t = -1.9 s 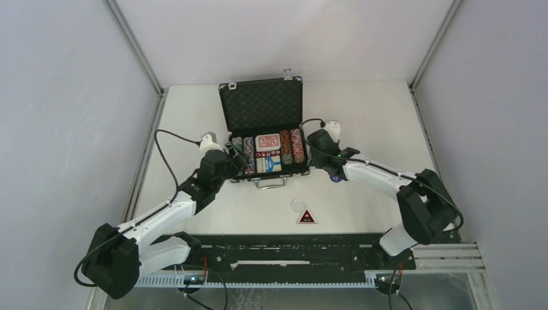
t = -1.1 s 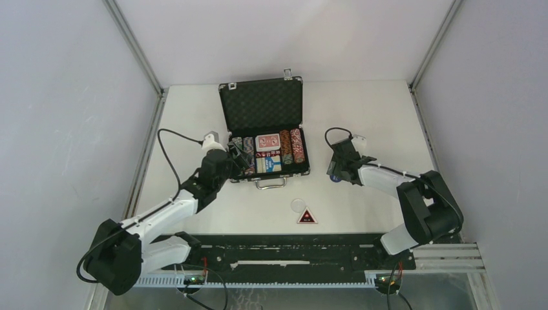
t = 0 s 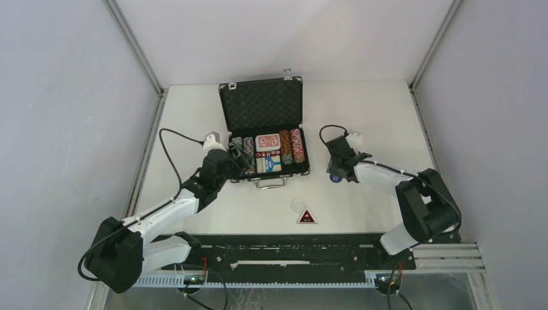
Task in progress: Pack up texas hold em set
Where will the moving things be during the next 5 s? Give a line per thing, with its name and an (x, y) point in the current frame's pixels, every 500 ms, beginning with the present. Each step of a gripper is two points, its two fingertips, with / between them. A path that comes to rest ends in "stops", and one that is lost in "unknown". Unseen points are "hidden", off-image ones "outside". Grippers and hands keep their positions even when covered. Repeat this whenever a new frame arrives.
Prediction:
blue round button: (336, 176) (336, 176) (336, 176) (336, 176) (336, 176) (336, 176) hidden (325, 174) (325, 174) hidden hidden
robot's right gripper: (334, 169)/(344, 172) (311, 149)/(322, 150) (279, 144)/(290, 144) (267, 141)/(283, 140) (287, 146)/(307, 146) (321, 163)/(341, 166) (326, 174)/(345, 179) (329, 174)/(340, 177) (326, 170)/(342, 174) (316, 171)/(333, 174) (319, 171)/(330, 173)

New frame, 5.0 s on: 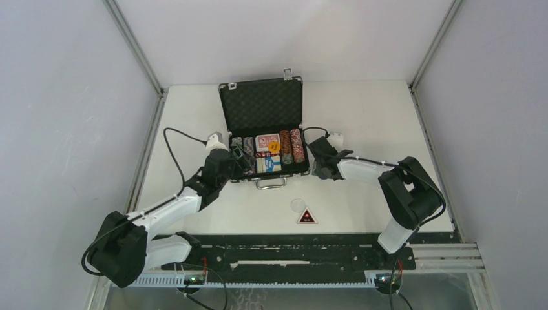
robot's right gripper: (319, 171)/(330, 173) (319, 171)/(330, 172) (315, 171)/(331, 173) (316, 170)/(329, 172) (317, 170)/(328, 172) (318, 169)/(329, 170) (316, 164)/(328, 165) (304, 153)/(316, 154) (284, 146)/(296, 145) (268, 142)/(279, 141) (259, 139)/(272, 137)

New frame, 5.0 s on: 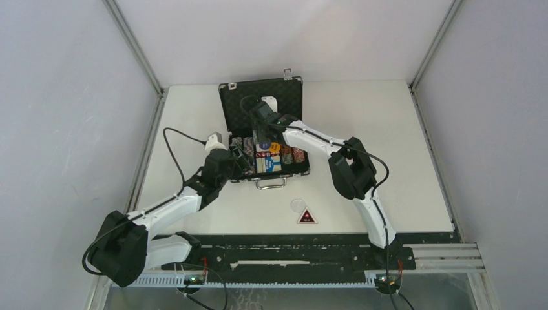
robot's right gripper: (258, 139)/(273, 137) (268, 147)/(285, 144) (297, 174)/(316, 171) (290, 198)/(311, 191) (287, 202)/(307, 196) (291, 206)/(309, 200) (291, 207)/(308, 202) (290, 207)/(305, 203) (290, 206)/(303, 202) (293, 205)/(305, 202) (290, 192)/(302, 189)

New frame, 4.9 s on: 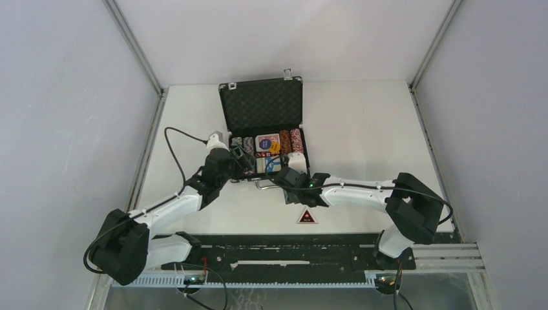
robot's right gripper: (290, 194)/(303, 191) (279, 166)/(292, 163) (266, 150)/(277, 147) (263, 157)/(281, 151) (276, 163)/(296, 157) (294, 201)/(316, 193) (297, 215)/(319, 207) (294, 220)/(315, 213) stops

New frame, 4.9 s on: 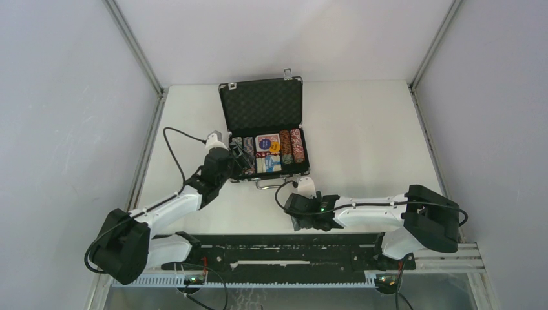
robot's right gripper: (297, 222)/(314, 216) (298, 221)/(313, 216) (298, 216)/(313, 211) (283, 191)/(299, 186) (272, 164)/(287, 159) (261, 160)/(275, 154) (259, 160)/(276, 153) (280, 126)/(294, 124) (293, 103)/(305, 102) (302, 91)/(310, 91) (304, 92)/(304, 92)

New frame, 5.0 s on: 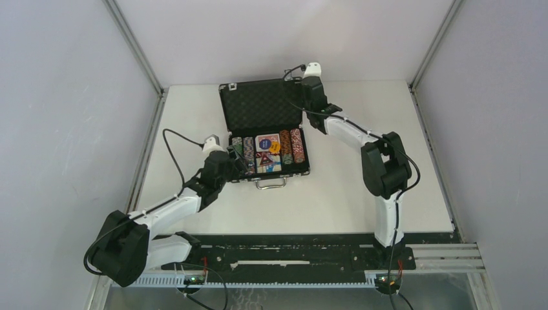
black poker case: (265, 131) (265, 139) (268, 151) (269, 151) (270, 150) (268, 151) (266, 154) (264, 158) (262, 162) stops
robot's left gripper: (233, 167)/(247, 160) (237, 165)/(250, 159) (233, 166)/(246, 160) (235, 152)/(245, 148) (243, 148)/(243, 148) (242, 163)/(244, 162) (242, 178)/(244, 177) (243, 189)/(245, 188) (242, 199)/(246, 197) (231, 213)/(245, 209) (244, 162)/(249, 162)
robot's right gripper: (304, 93)/(304, 93) (303, 104)/(304, 104) (305, 146)/(316, 143) (307, 142)/(317, 140) (307, 144)/(317, 142) (308, 149)/(317, 147) (310, 151)/(319, 149) (315, 156)/(324, 154) (315, 156)/(325, 154) (312, 157)/(322, 155) (300, 156)/(300, 156)

